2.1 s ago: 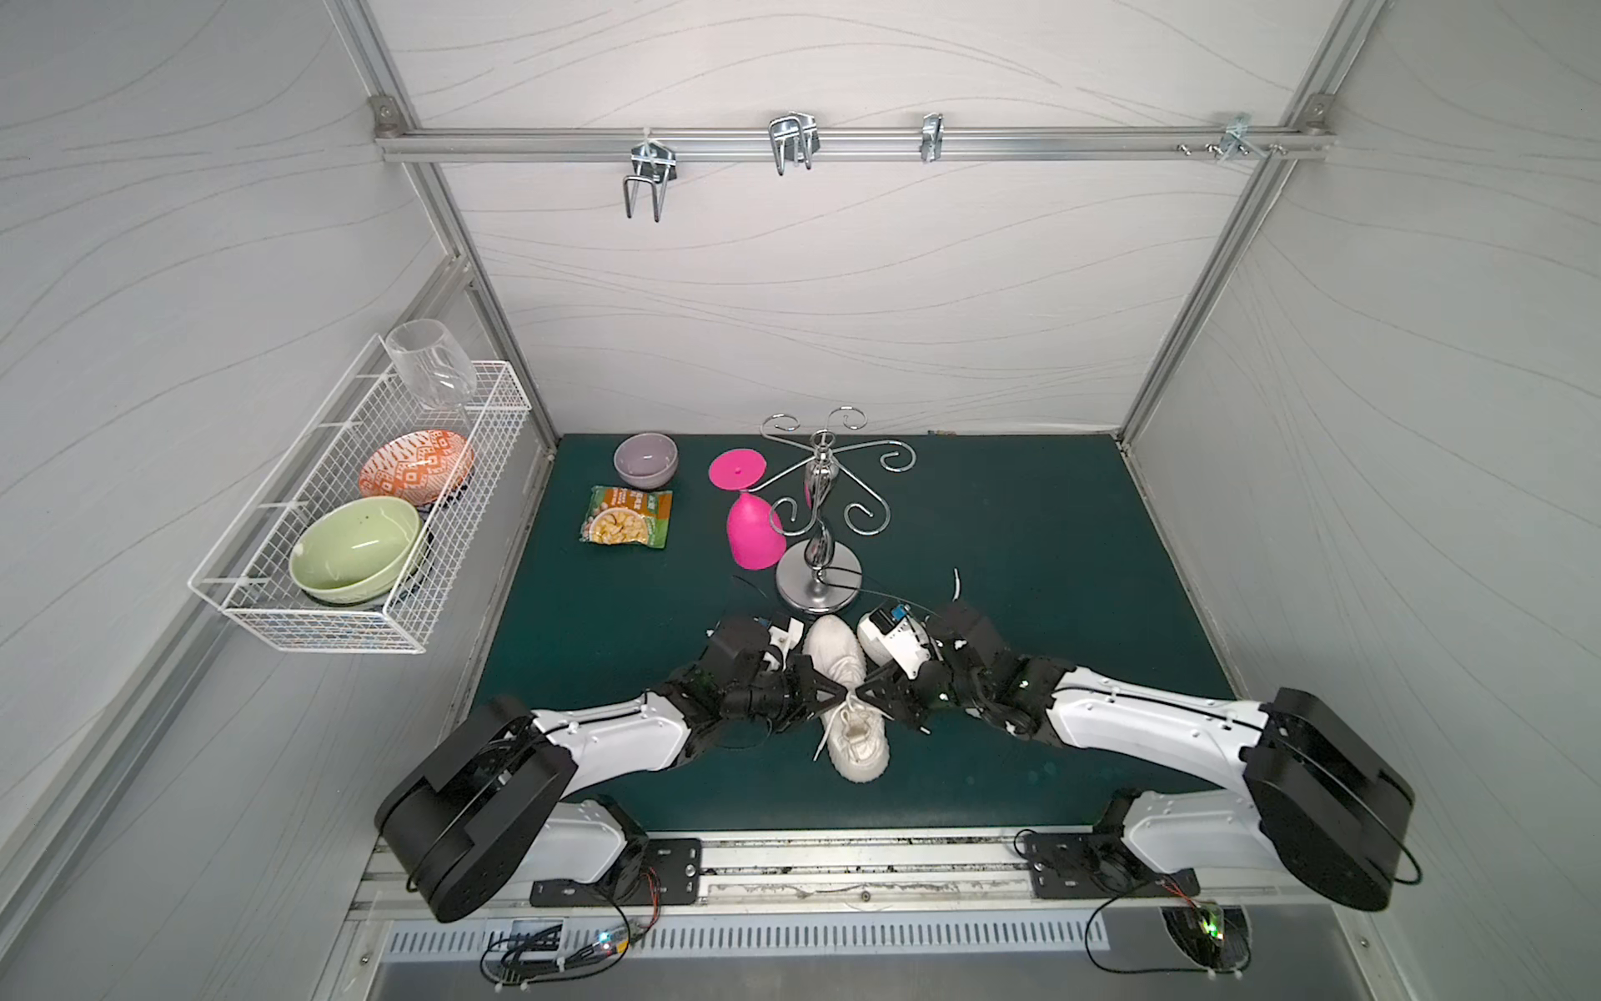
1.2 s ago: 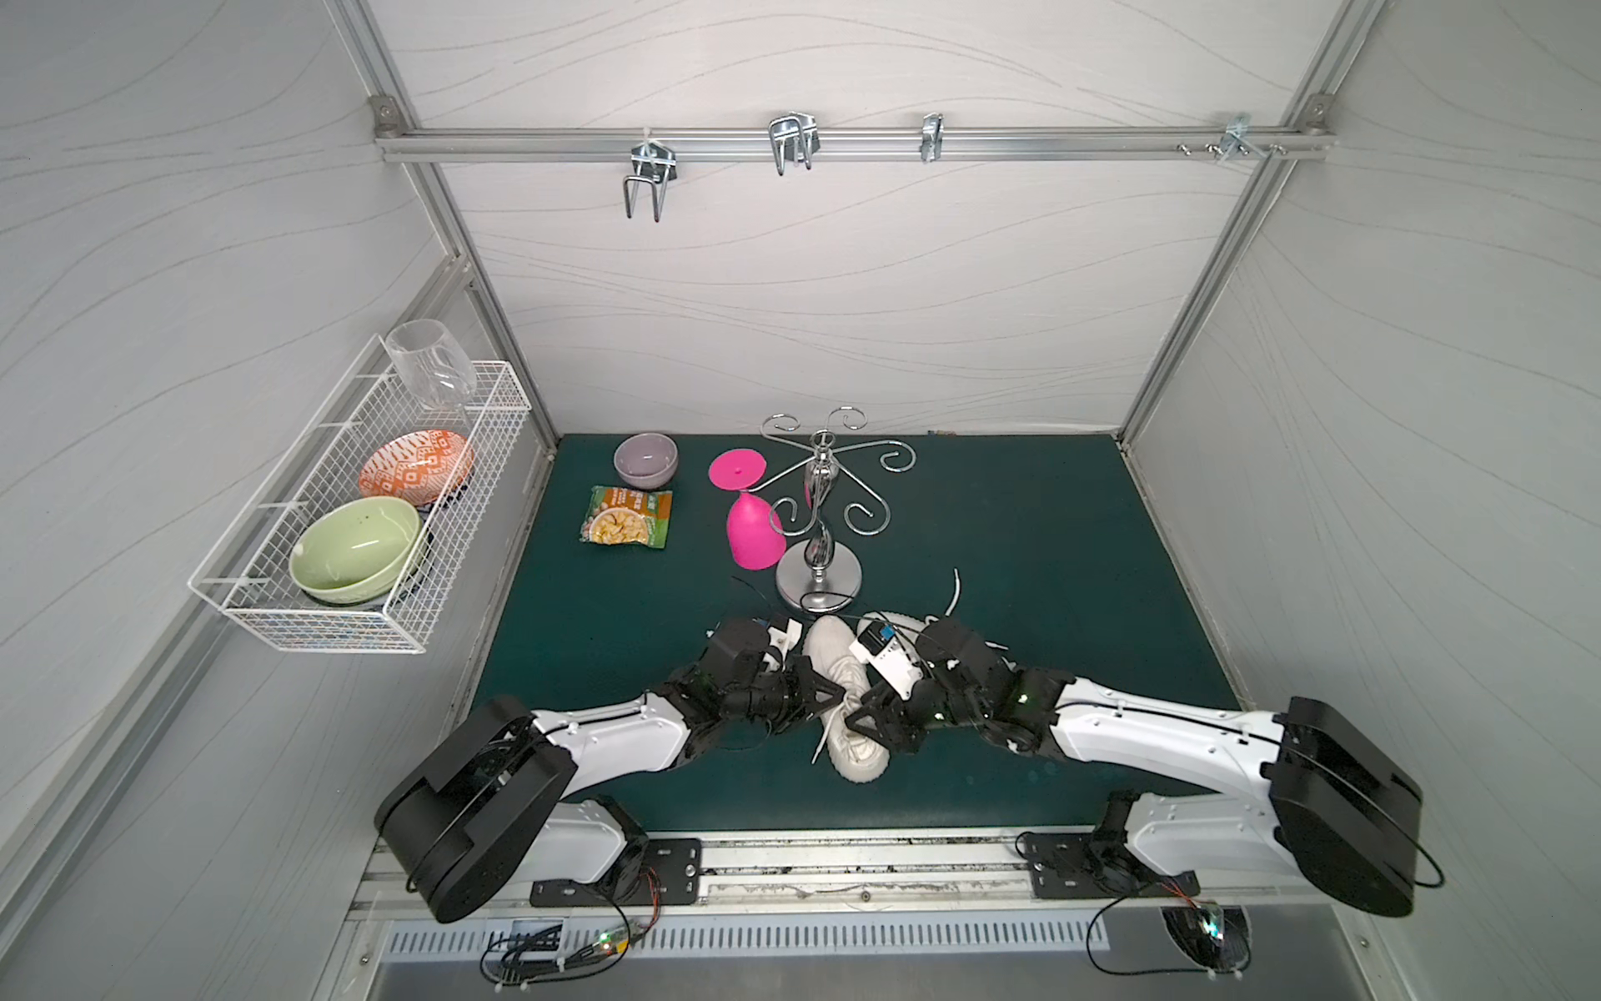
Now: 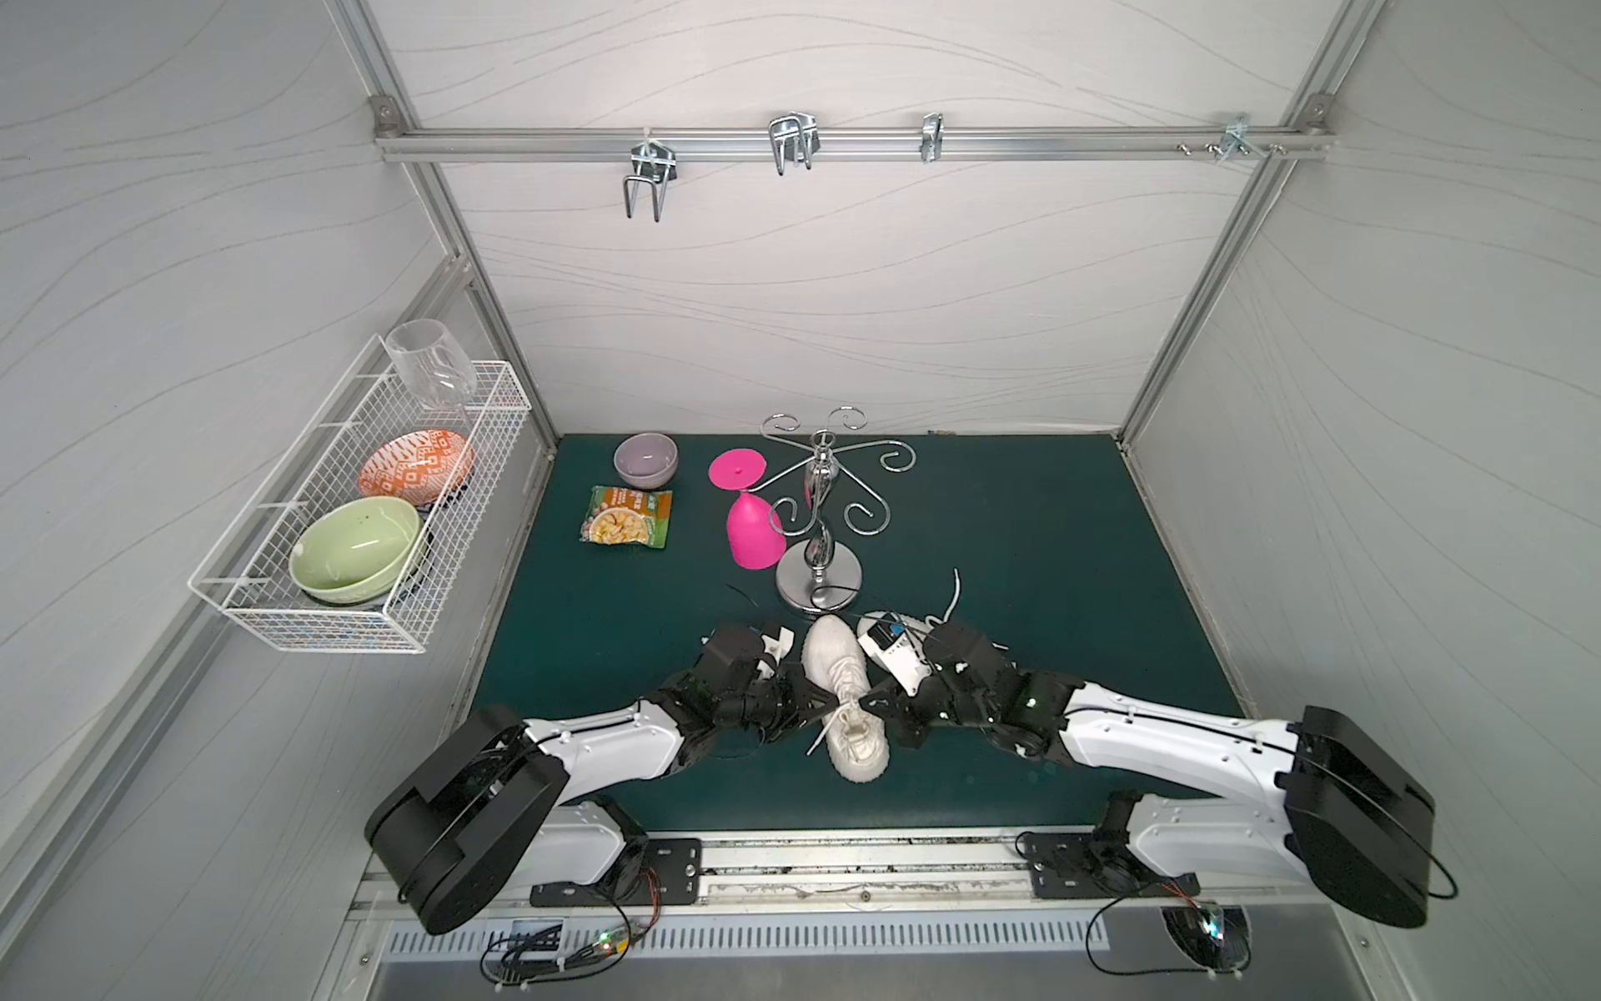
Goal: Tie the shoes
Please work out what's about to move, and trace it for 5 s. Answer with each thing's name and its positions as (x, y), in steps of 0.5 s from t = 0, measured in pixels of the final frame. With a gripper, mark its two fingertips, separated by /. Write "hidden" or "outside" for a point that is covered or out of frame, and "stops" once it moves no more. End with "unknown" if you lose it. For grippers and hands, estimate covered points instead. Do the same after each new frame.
white sneaker: (936, 663) (936, 663) (936, 663) (936, 663) (936, 663) (936, 663) (936, 663) (916, 676) (901, 686) stops
left gripper: (841, 703)/(841, 696) (821, 708)/(821, 700) (809, 716)/(809, 709) (801, 719)/(801, 711) (792, 723)/(792, 713) (805, 695)/(805, 677) (868, 700)/(868, 682) (890, 696)/(890, 681) stops
right gripper: (861, 706)/(861, 698) (876, 707)/(876, 699) (890, 711)/(890, 704) (898, 714)/(898, 706) (896, 718)/(898, 706) (922, 684)/(914, 664) (962, 656)/(964, 635) (936, 679)/(941, 664) (951, 678)/(950, 659) (951, 653)/(948, 640) (947, 636)/(945, 626)

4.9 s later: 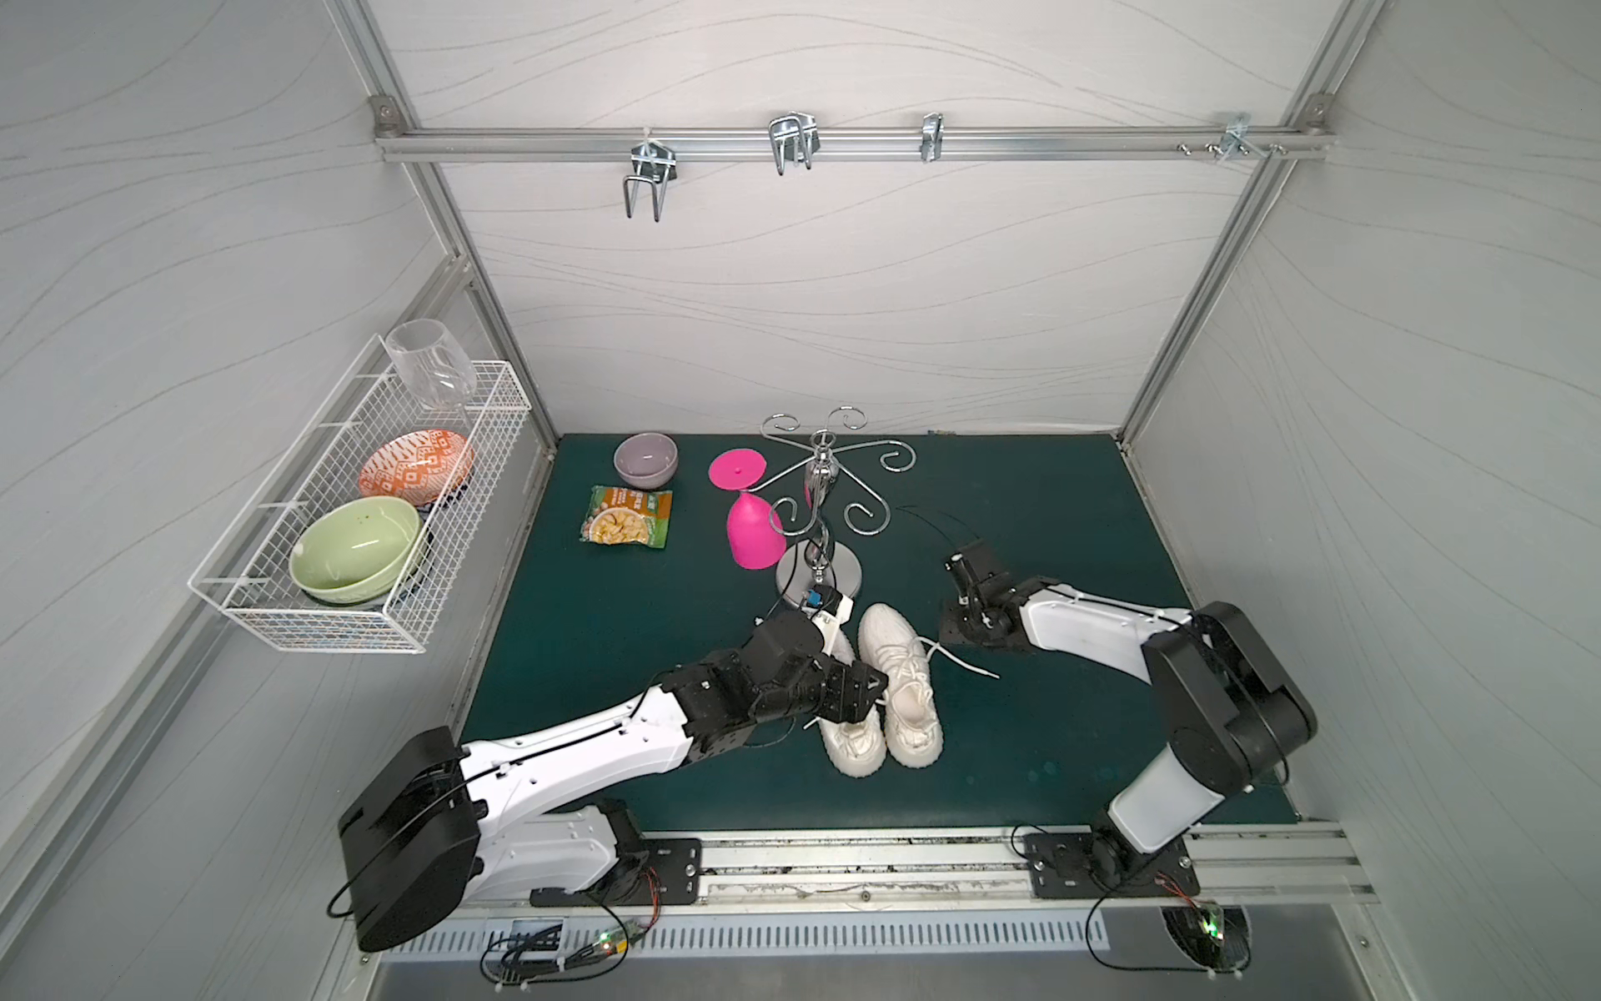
left gripper: (888, 688)/(888, 678) (878, 687)/(877, 675) (873, 685)/(871, 673) (884, 684)/(883, 675) (891, 683)/(891, 676) (876, 691)/(876, 679) (873, 694)/(873, 681) (893, 688)/(893, 674) (925, 655)/(924, 645) (933, 641)/(926, 628) (918, 638)/(918, 631)
right gripper: (946, 643)/(943, 633) (952, 607)/(951, 596) (961, 589)/(961, 576) (976, 643)/(976, 630) (982, 684)/(982, 672) (959, 668)/(956, 658) (953, 656)/(947, 645) (952, 611)/(950, 598) (946, 588)/(943, 576) (936, 576)/(933, 566) (958, 591)/(961, 548)

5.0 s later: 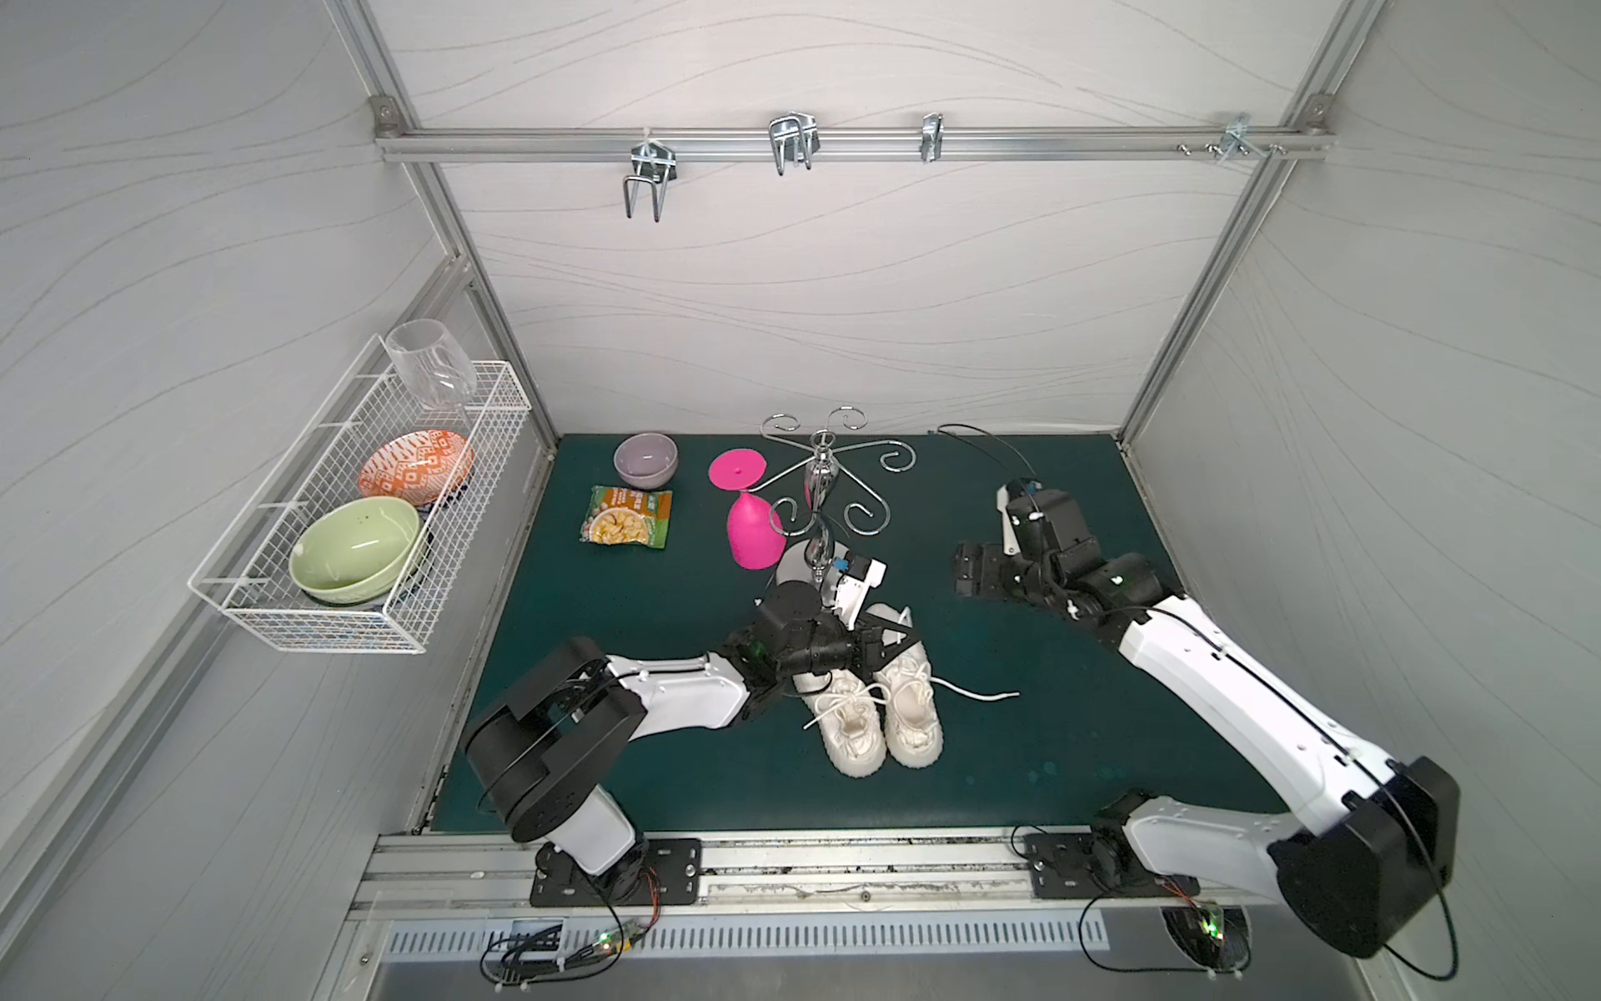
right gripper: (958, 591)/(961, 548) (1001, 693)/(976, 663) (988, 699)/(968, 674) (986, 686)/(978, 676) (963, 563)/(963, 553) (943, 551)/(943, 541) (923, 538)/(923, 528) (923, 538)/(923, 528) (926, 536)/(926, 526) (906, 590)/(905, 580) (902, 624)/(898, 613)

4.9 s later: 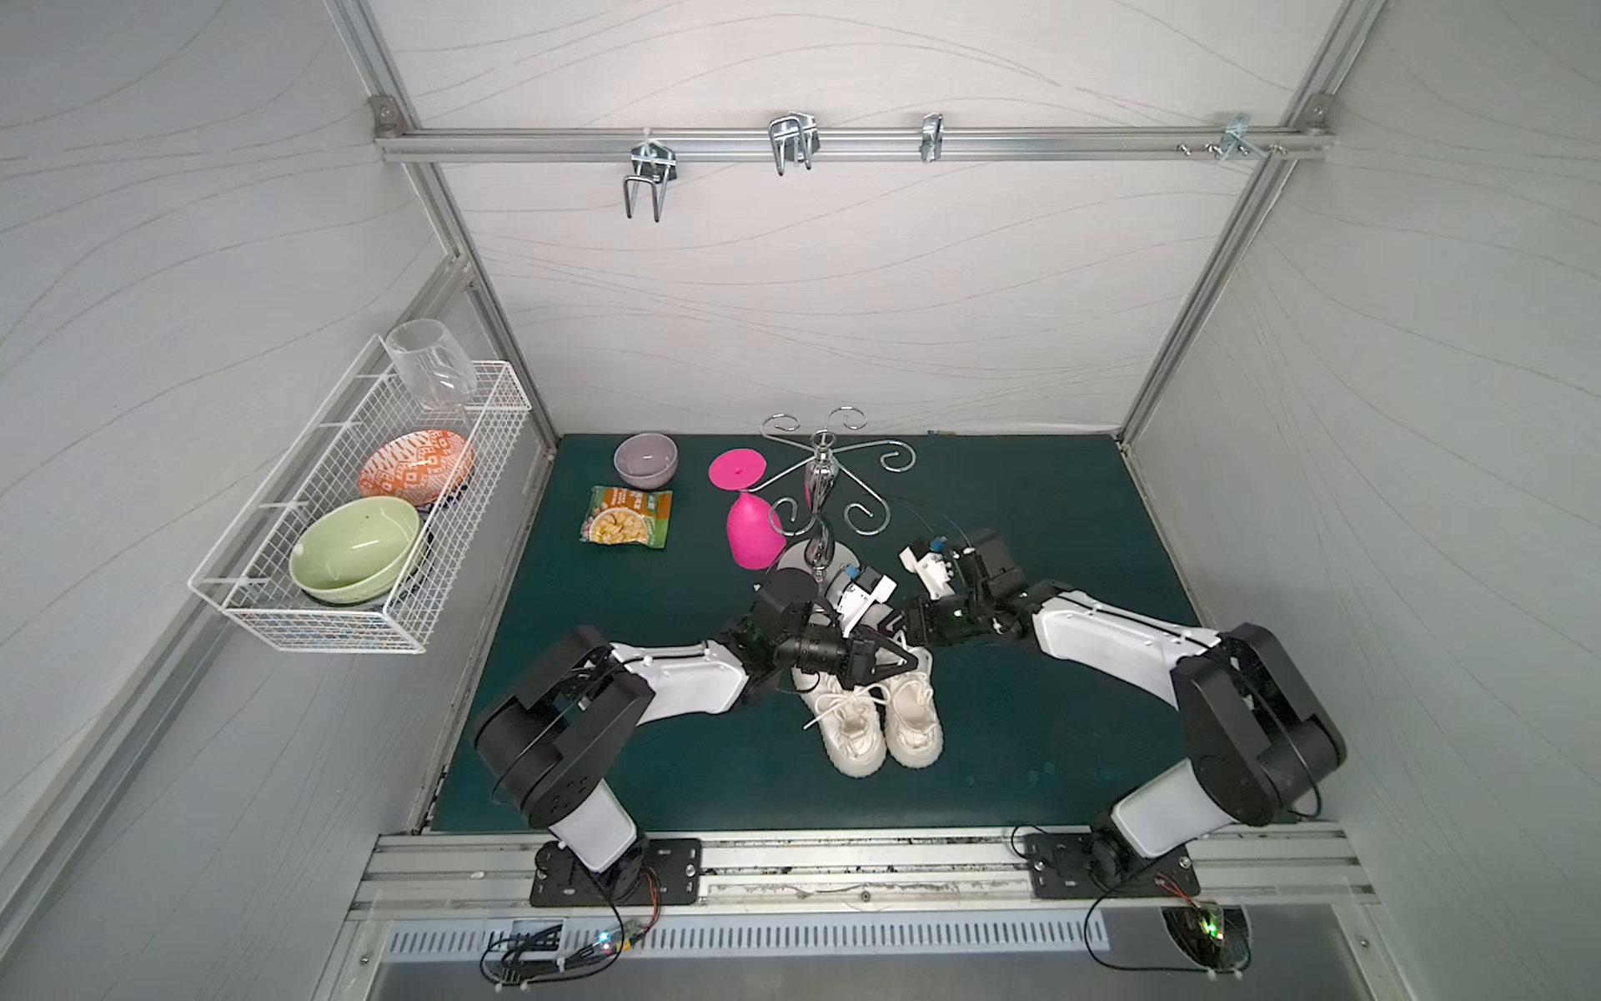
left gripper: (918, 663)/(916, 656) (918, 663)/(916, 656) (918, 668)/(916, 661) (917, 661)/(914, 654) (914, 654)/(913, 647) (913, 653)/(911, 646) (912, 653)/(910, 646) (904, 657)/(904, 650) (877, 662)/(877, 655) (864, 663)/(865, 655) (892, 669)/(895, 659)
right gripper: (891, 633)/(888, 623) (946, 586)/(938, 571) (893, 636)/(886, 623) (885, 656)/(880, 645) (881, 674)/(878, 666) (891, 674)/(889, 666) (900, 670)/(898, 663) (909, 667)/(907, 660) (914, 665)/(914, 657) stops

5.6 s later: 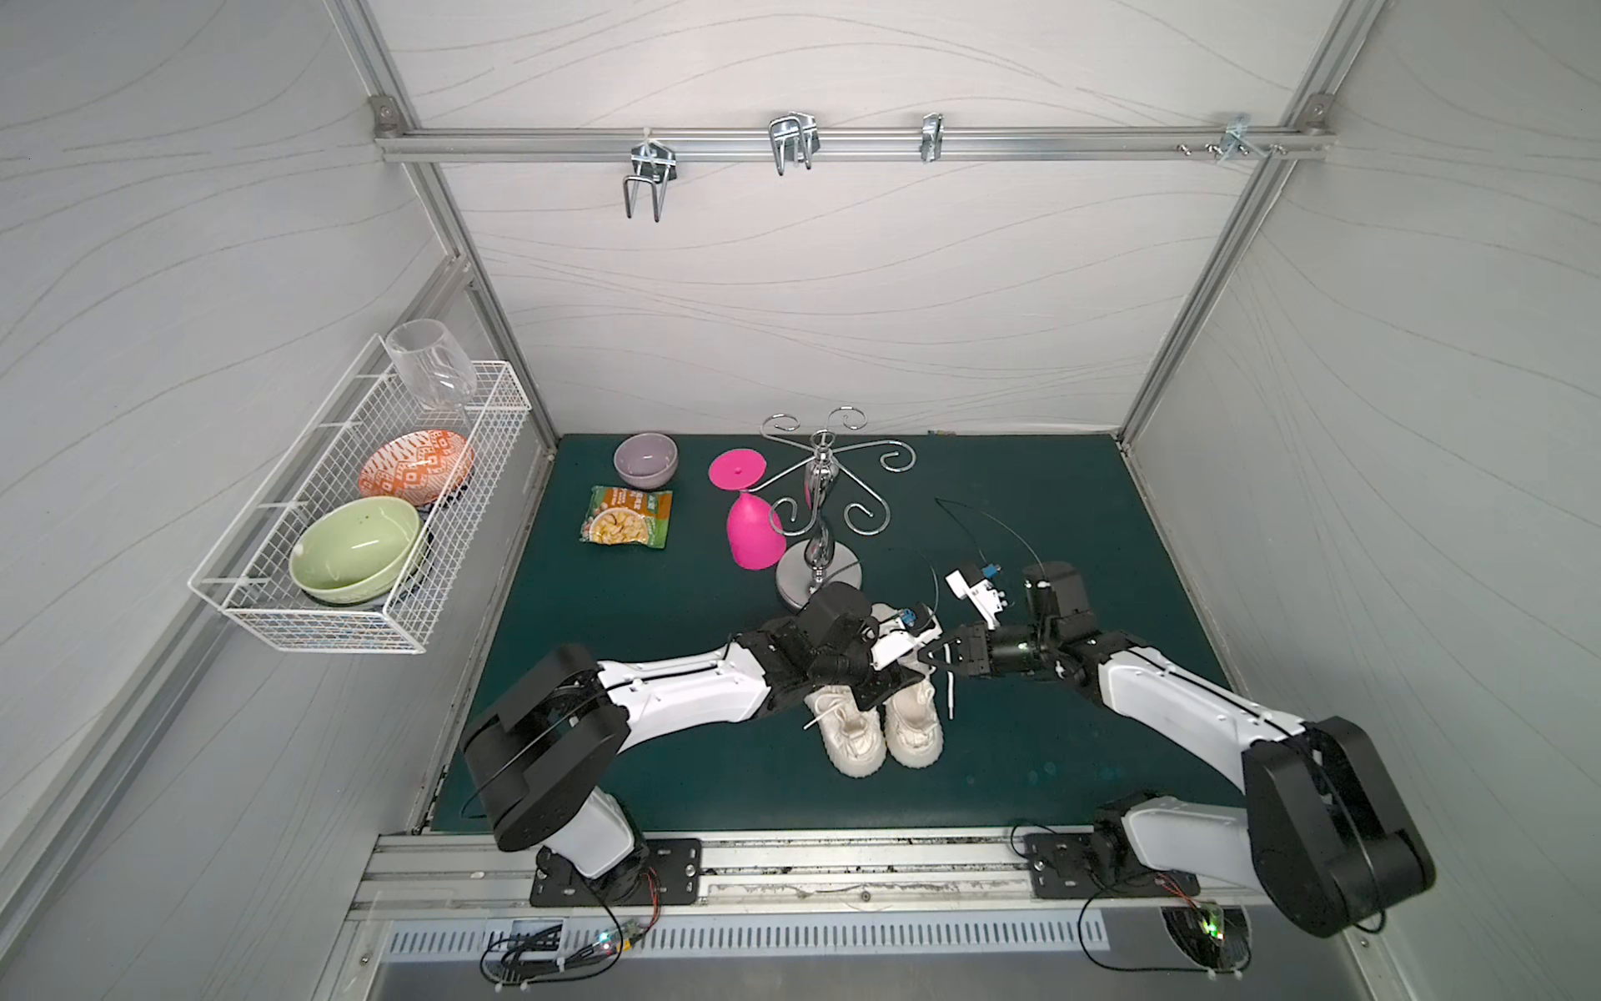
left gripper: (926, 676)/(931, 663) (921, 674)/(931, 660) (913, 666)/(920, 654) (915, 661)/(916, 652) (889, 670)/(889, 662) (839, 686)/(839, 677) (790, 702)/(790, 692) (791, 709)/(794, 698) (824, 711)/(832, 698) (858, 713)/(870, 698) (869, 699)/(880, 684)
right gripper: (923, 658)/(921, 651) (930, 658)/(927, 651) (935, 660)/(932, 652) (937, 662)/(935, 655) (954, 666)/(952, 659) (981, 671)/(980, 664) (1007, 676)/(1007, 669) (1009, 678)/(1009, 670) (993, 678)/(993, 669) (978, 678)/(978, 668) (970, 659)/(970, 649)

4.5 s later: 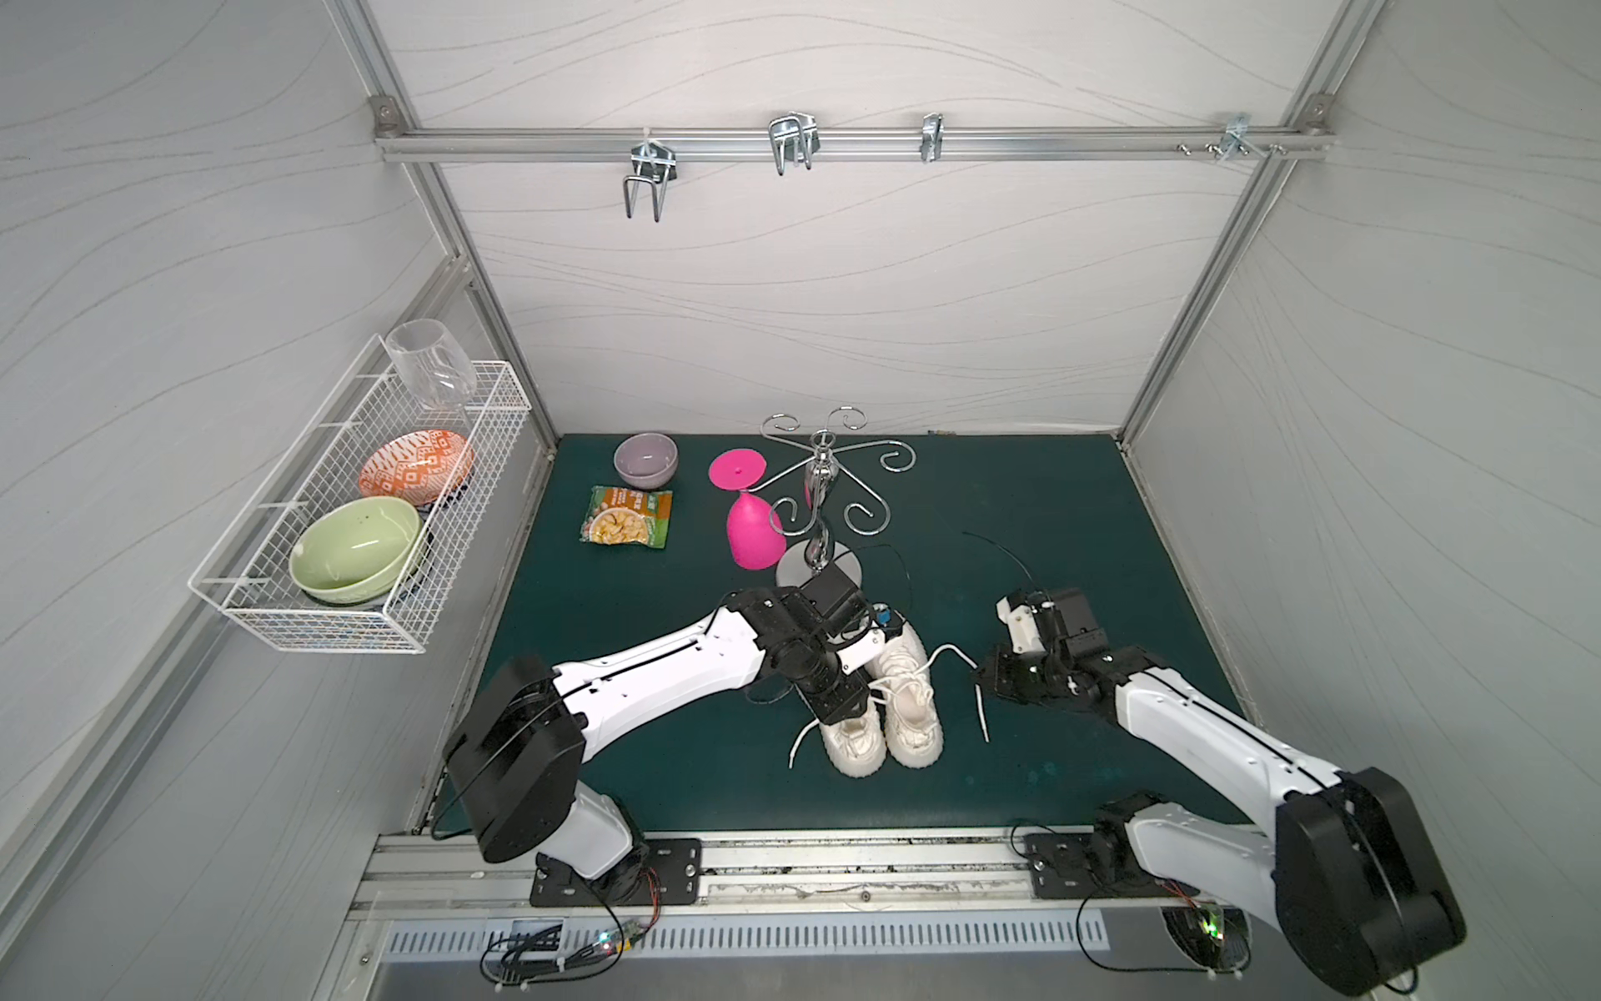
left gripper: (858, 713)/(870, 698) (869, 699)/(880, 684) (879, 685)/(890, 670) (887, 675)/(897, 659) (882, 682)/(894, 662) (885, 680)/(897, 660) (897, 674)/(906, 659) (903, 671)/(911, 658) (905, 671)/(913, 658) (892, 659)/(901, 640) (868, 662)/(880, 642)
right gripper: (978, 678)/(978, 668) (970, 659)/(970, 649) (962, 639)/(962, 629) (943, 619)/(942, 609) (878, 597)/(876, 587) (899, 622)/(898, 610) (915, 644)/(913, 633) (917, 656)/(915, 646) stops

